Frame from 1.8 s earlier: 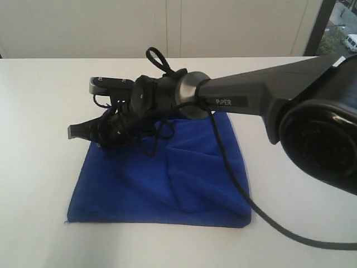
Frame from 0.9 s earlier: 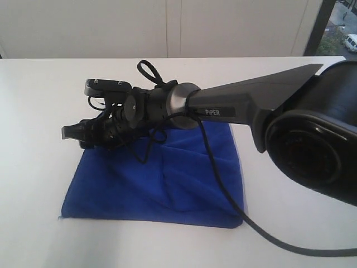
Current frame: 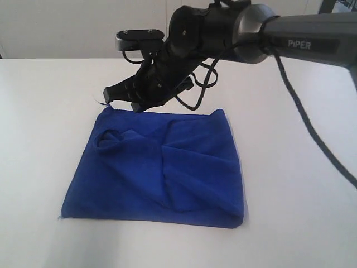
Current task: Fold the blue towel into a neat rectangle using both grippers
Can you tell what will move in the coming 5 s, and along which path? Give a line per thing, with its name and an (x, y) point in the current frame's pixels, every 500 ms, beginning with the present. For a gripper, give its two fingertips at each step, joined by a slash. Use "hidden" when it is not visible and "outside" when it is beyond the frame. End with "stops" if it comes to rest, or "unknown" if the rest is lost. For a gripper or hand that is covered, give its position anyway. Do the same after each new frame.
robot's left gripper: outside outside outside (47, 182)/(49, 182) (91, 180)/(93, 180) (95, 182)/(97, 182) (80, 168)/(82, 168) (86, 155)/(87, 155) (83, 146)/(85, 146) (111, 175)/(113, 175) (94, 163)/(96, 163)
robot's right gripper: (135, 109)/(136, 109) (158, 100)/(158, 100) (206, 95)/(206, 95) (214, 98)/(214, 98) (211, 122)/(211, 122) (213, 128)/(213, 128) (222, 134)/(222, 134) (229, 143)/(229, 143) (223, 120)/(223, 120) (213, 132)/(213, 132) (226, 148)/(226, 148)

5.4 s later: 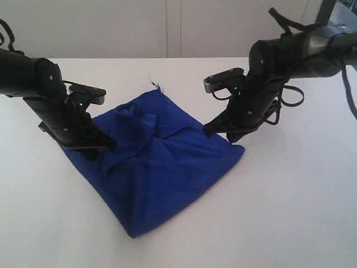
blue towel: (151, 157) (151, 157) (152, 157) (161, 152) (166, 149) stops
robot's left gripper: (94, 155)/(96, 155) (104, 171)/(105, 171) (111, 179)/(113, 179) (107, 165)/(109, 165) (114, 147)/(116, 147) (117, 141)/(119, 141) (109, 116)/(111, 117) (99, 115)/(101, 115) (109, 120)/(111, 121) (110, 118)/(112, 118) (110, 117)/(112, 117)
robot's right gripper: (230, 141)/(231, 141) (217, 133)/(217, 133) (210, 138)/(210, 138) (217, 147)/(217, 147) (225, 157)/(225, 157) (227, 161)/(227, 161) (225, 132)/(225, 132) (223, 103)/(223, 103) (203, 103)/(203, 103) (194, 106)/(198, 108) (187, 112)/(195, 116)

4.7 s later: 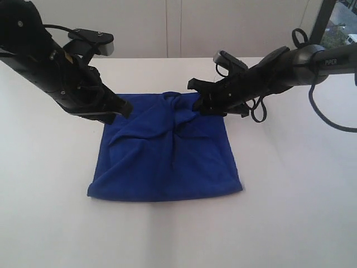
robot's right gripper: (192, 109)/(200, 113) (184, 111)/(193, 116) (188, 102)/(199, 107) (187, 110)/(198, 115) (190, 115)/(191, 116) (191, 115)/(192, 115) (187, 113)/(194, 116) (187, 110)/(194, 112) (187, 108)/(195, 111) (192, 109)/(192, 109) (205, 90)/(205, 90)

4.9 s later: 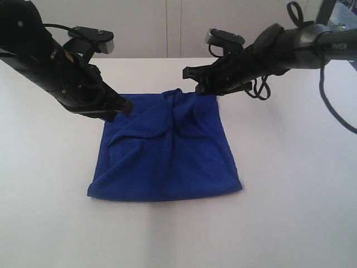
robot's left gripper: (111, 115)/(113, 115) (122, 114)/(124, 114) (151, 113)/(152, 113) (168, 114)/(179, 117) (168, 118)/(182, 122) (170, 118)/(181, 121) (174, 108)/(178, 110) (175, 111)/(177, 112) (169, 113)/(182, 117) (171, 118)/(179, 120) (174, 111)/(177, 111)
robot's right gripper: (197, 92)/(198, 92) (214, 95)/(214, 95) stops

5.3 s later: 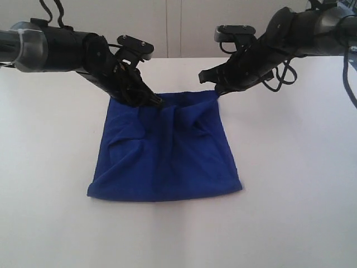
blue towel: (166, 148) (168, 138) (172, 137) (182, 147) (189, 163) (180, 164) (172, 160) (163, 157) (159, 152) (160, 145) (161, 139)
robot's left gripper: (146, 101)/(148, 102) (131, 83)/(133, 84) (111, 73)/(114, 75) (112, 109)/(115, 111) (86, 138)/(90, 140) (63, 146)/(66, 149) (38, 124)/(42, 127) (62, 89)/(65, 92) (82, 75)/(85, 77) (89, 77)/(92, 78) (93, 79)/(95, 80)
robot's right gripper: (217, 92)/(217, 92) (241, 71)/(241, 71) (261, 67)/(261, 67) (301, 83)/(302, 83) (300, 124)/(301, 123) (290, 117)/(290, 117) (285, 109)/(285, 109) (257, 94)/(257, 93) (251, 76)/(251, 76) (238, 66)/(239, 65) (230, 71)/(230, 71)

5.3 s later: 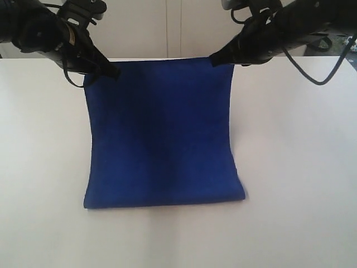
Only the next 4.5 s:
robot's left gripper: (92, 62)/(95, 63) (99, 54)/(102, 55) (103, 57)/(105, 57) (105, 65)/(107, 66) (106, 54)/(108, 54) (110, 69)/(113, 70) (114, 74)/(116, 75) (110, 67)/(112, 68) (113, 74)/(115, 75) (107, 73)/(115, 76)
robot's right gripper: (232, 58)/(232, 58) (232, 50)/(232, 50) (232, 57)/(232, 57) (226, 64)/(226, 64) (224, 56)/(224, 56) (222, 67)/(222, 67) (222, 71)/(222, 71) (221, 66)/(222, 66) (221, 70)/(221, 70) (217, 76)/(222, 74)

